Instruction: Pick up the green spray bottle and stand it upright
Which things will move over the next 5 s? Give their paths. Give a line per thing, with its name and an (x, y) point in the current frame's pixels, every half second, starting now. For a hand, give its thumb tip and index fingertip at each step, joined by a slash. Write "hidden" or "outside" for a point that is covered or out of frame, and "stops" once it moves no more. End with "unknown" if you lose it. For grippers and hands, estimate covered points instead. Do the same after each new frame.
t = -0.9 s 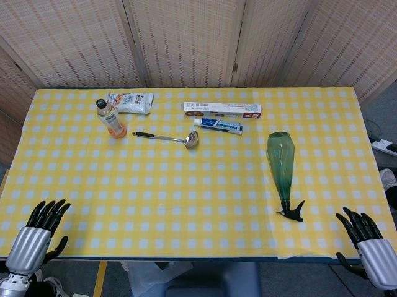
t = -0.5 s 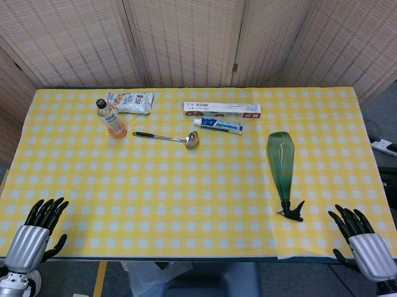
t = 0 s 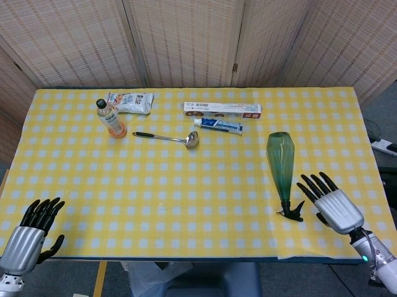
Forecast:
green spray bottle: (282, 170) (282, 170) (282, 170) (282, 169) (281, 167) (281, 166) (282, 166) (284, 166) (282, 166) (272, 166) (266, 166)
left hand: (63, 235)/(65, 202) (60, 235)/(61, 201) (58, 233)/(57, 200) (56, 233)/(55, 199) (54, 234)/(52, 201) (50, 238)/(48, 203) (49, 239)/(47, 205) (49, 239)/(47, 204) (49, 239)/(47, 204) (52, 240)/(50, 205) (54, 240)/(53, 206)
right hand: (317, 214)/(297, 183) (298, 207)/(282, 179) (287, 204)/(273, 181) (278, 201)/(264, 181) (260, 195)/(248, 174) (246, 187)/(239, 167) (251, 181)/(247, 165) (258, 180)/(254, 166) (257, 180)/(252, 166) (256, 174)/(253, 158) (264, 165)/(266, 149)

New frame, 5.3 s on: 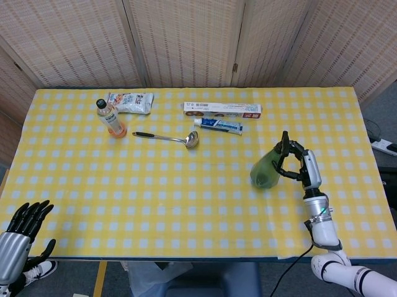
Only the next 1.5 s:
right hand: (273, 161)/(277, 147) (274, 168)/(273, 152) (272, 170)/(277, 144) (281, 179)/(291, 146)

